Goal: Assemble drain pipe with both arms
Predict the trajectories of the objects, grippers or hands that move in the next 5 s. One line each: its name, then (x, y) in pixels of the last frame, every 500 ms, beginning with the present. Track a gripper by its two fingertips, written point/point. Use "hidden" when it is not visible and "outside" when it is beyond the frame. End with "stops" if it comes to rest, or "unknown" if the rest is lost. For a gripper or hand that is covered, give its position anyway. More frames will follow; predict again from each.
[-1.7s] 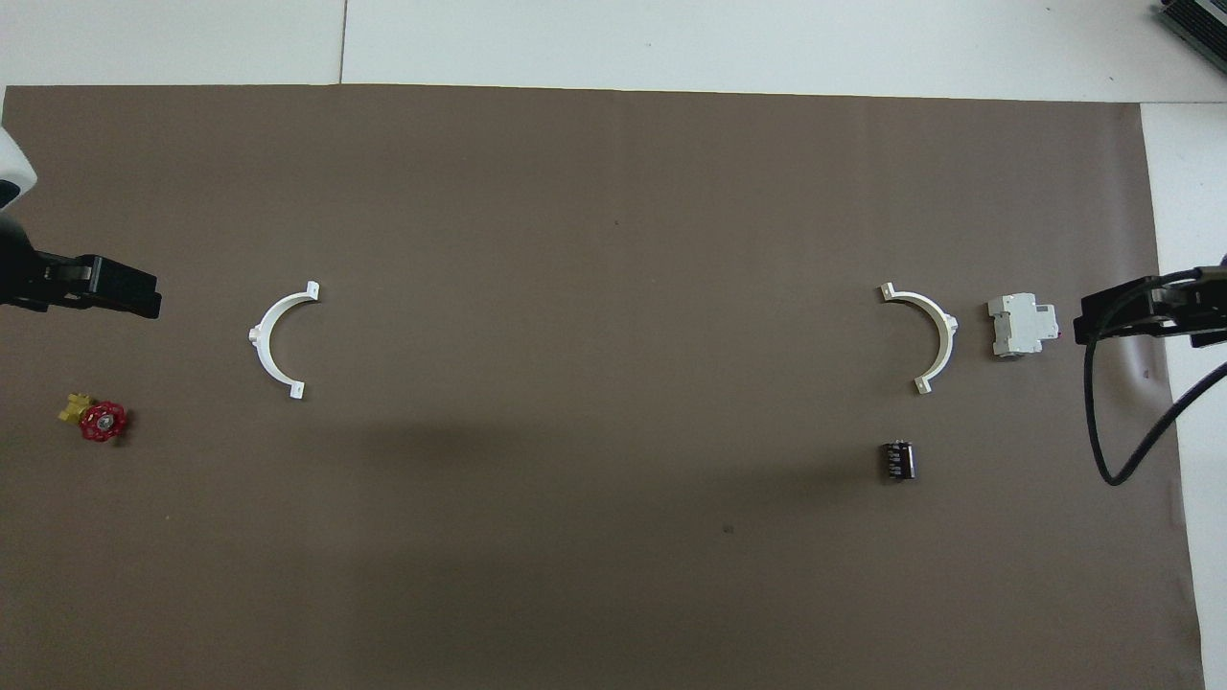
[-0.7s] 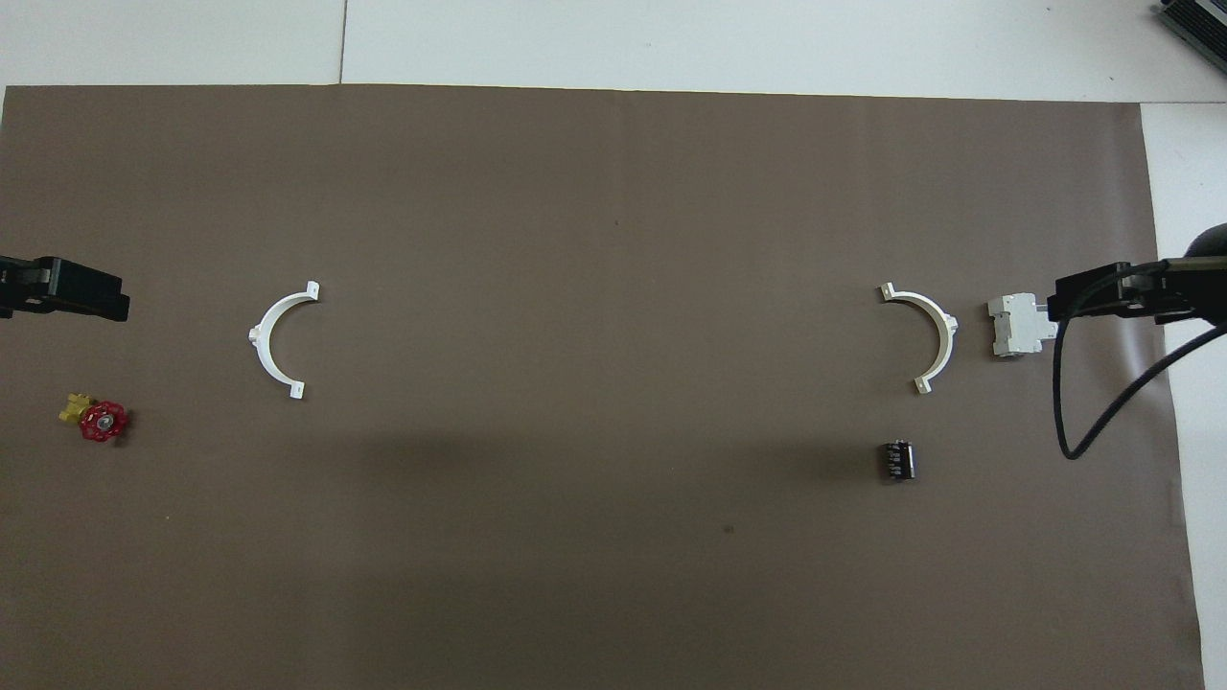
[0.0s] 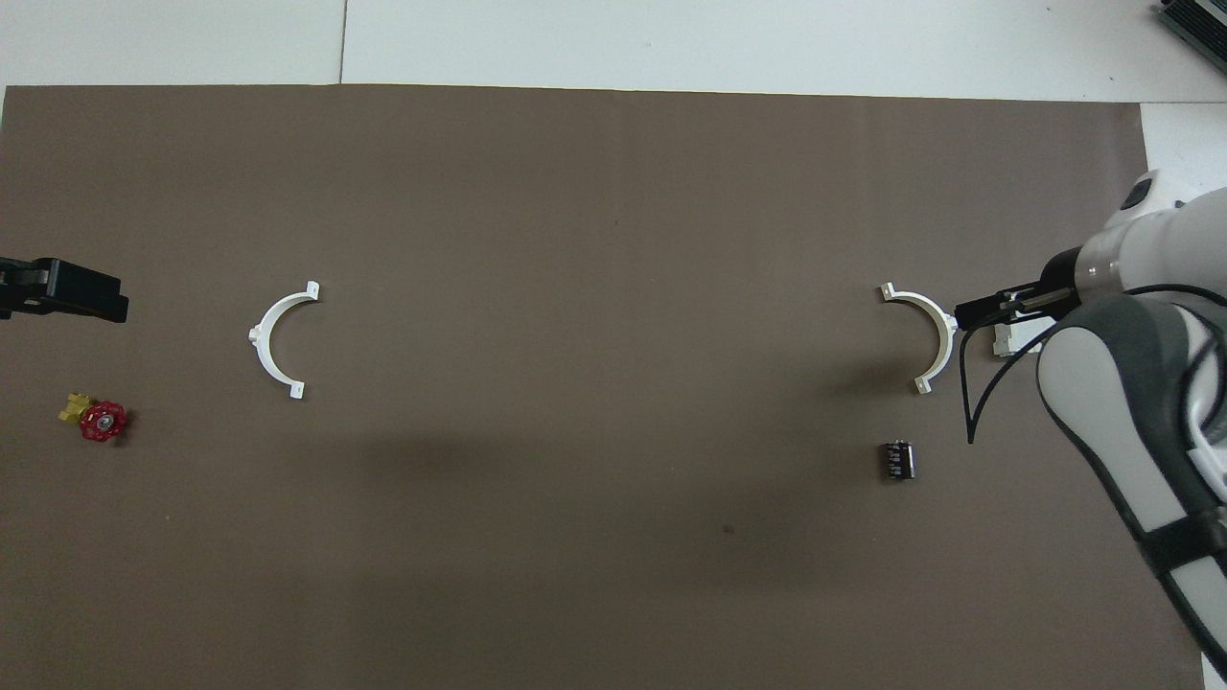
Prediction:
white half-ring pipe clamp: (920, 337) (920, 337) (919, 340) (855, 323) (755, 306) (677, 332) (615, 356) (613, 370) (611, 378) stops
robot's right gripper: (998, 292)/(934, 318) (981, 310)/(930, 341) (951, 318)/(939, 325) (904, 295)/(889, 296) (769, 314)/(754, 313) (662, 350)/(647, 350) (642, 365)/(628, 365) (646, 371)/(632, 371) (641, 379)/(627, 379) (654, 377)/(615, 378) (741, 326)/(672, 316)

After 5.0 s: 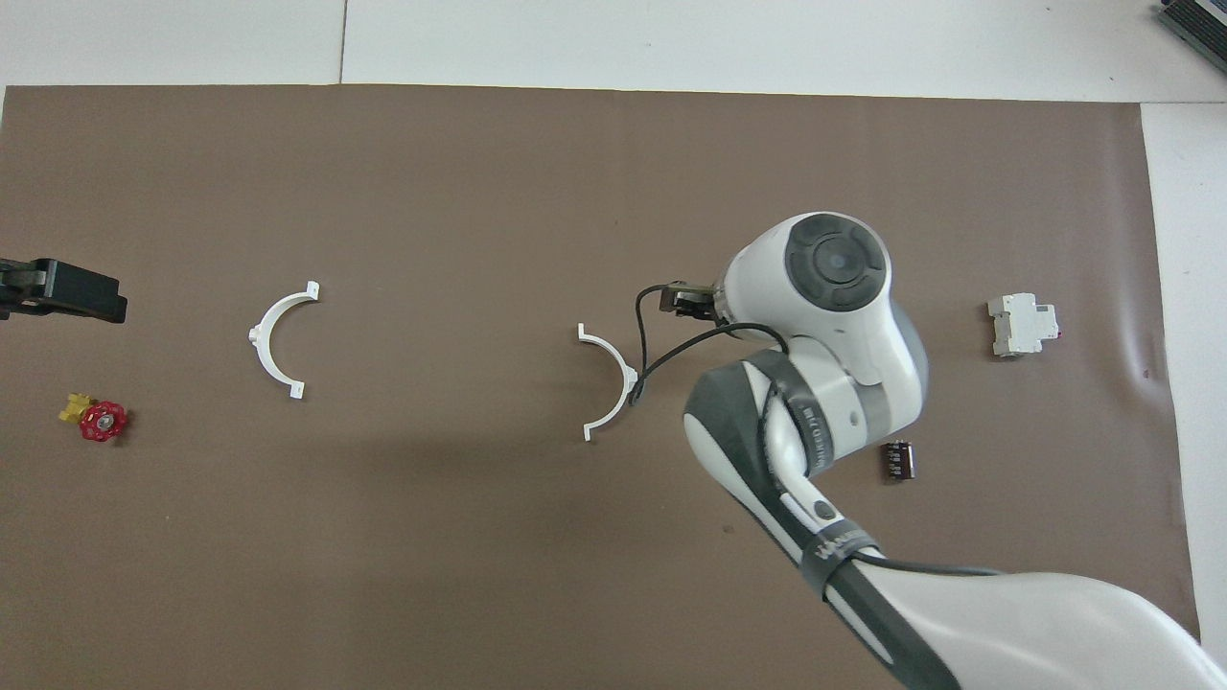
white half-ring pipe clamp: (284, 339) (284, 339) (284, 339) (284, 339) (284, 339) (284, 339) (284, 339) (286, 339) (316, 329) (417, 328) (567, 371)
robot's left gripper: (109, 310)/outside (120, 295)/(11, 295) (208, 289)/(120, 290) (246, 319)/(171, 329) (276, 309)/(209, 332) (280, 321)/(212, 333) (289, 330)/(222, 340) (285, 329)/(242, 335) (275, 328)/(260, 330) (411, 326)/(396, 329) (549, 365)/(534, 367)
robot's right gripper: (760, 319)/(690, 307) (978, 316)/(899, 303) (1112, 350)/(1028, 337) outside/(1138, 343) outside/(1167, 351) outside/(1143, 350) outside/(1138, 340) stops

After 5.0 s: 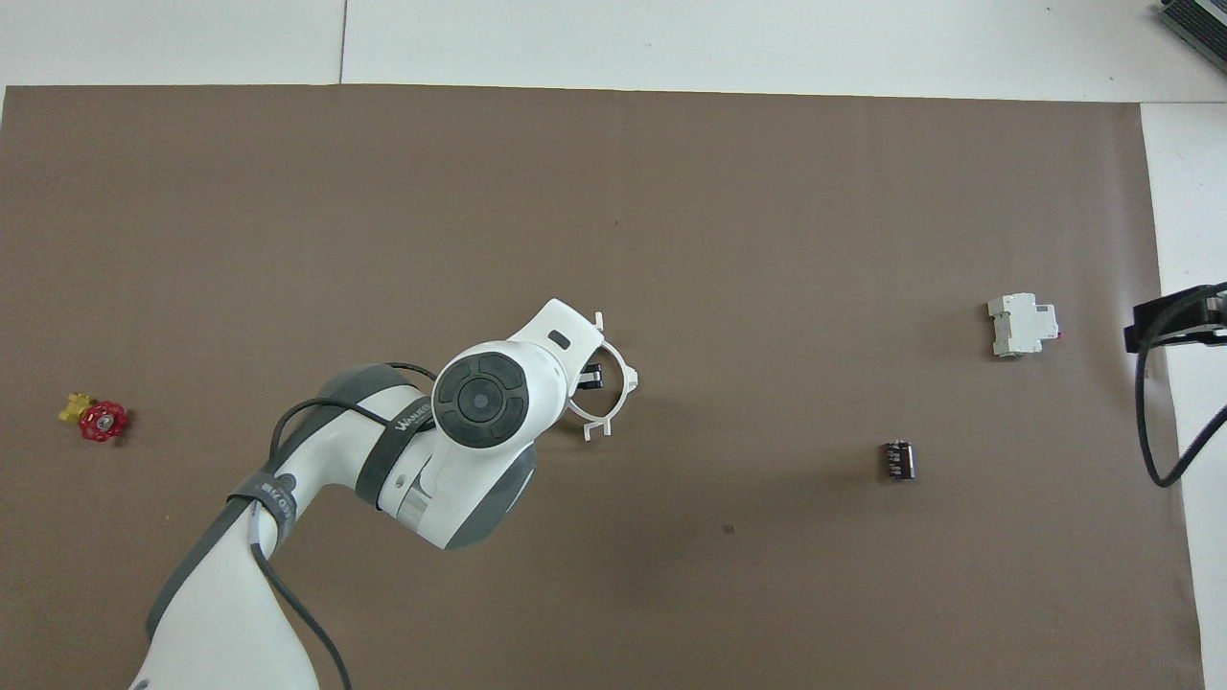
white half-ring pipe clamp: (579, 376) (576, 371) (561, 364) (538, 361) (537, 367) (549, 374) stops
robot's left gripper: (558, 370)/(544, 372) (556, 367)/(542, 369) (549, 367)/(534, 369) (515, 353)/(500, 354) (519, 368)/(505, 369) (537, 375)/(522, 378) stops

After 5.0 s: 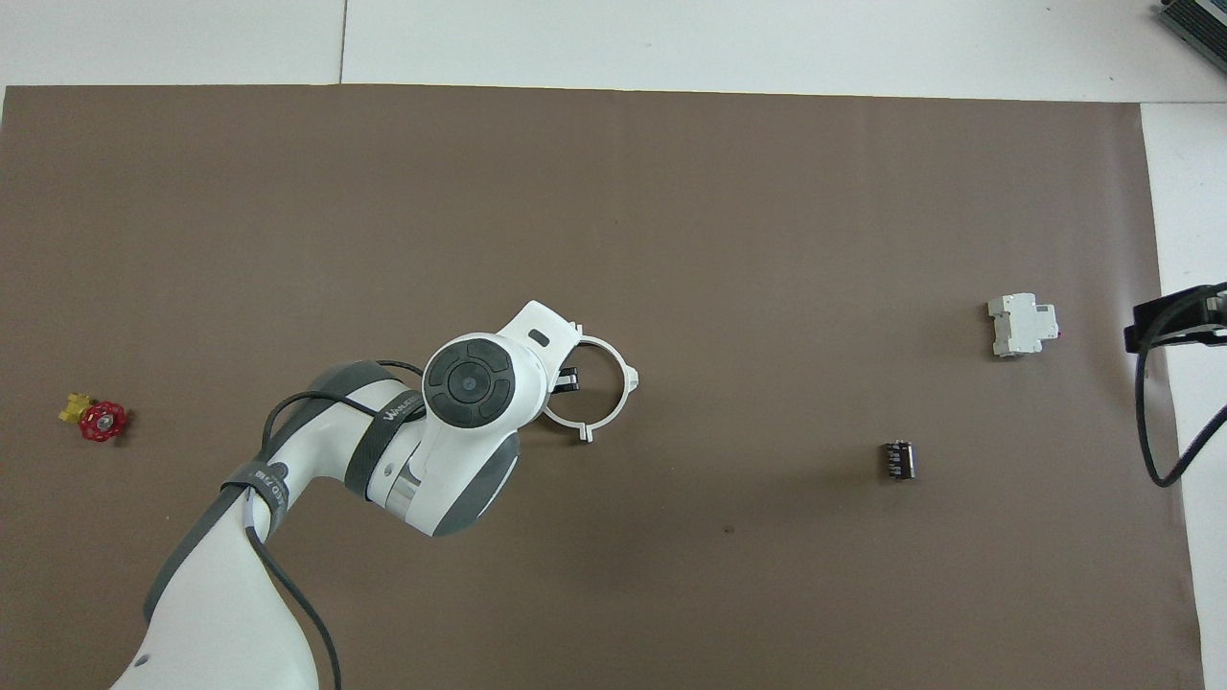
robot's left gripper: (538, 380)/(524, 382) (540, 380)/(525, 382) (555, 377)/(509, 384) (563, 374)/(498, 385) (488, 344)/(413, 353) (280, 323)/(194, 319) (153, 334)/(63, 321) (61, 326)/outside (91, 308)/outside (91, 322)/outside (81, 329)/outside

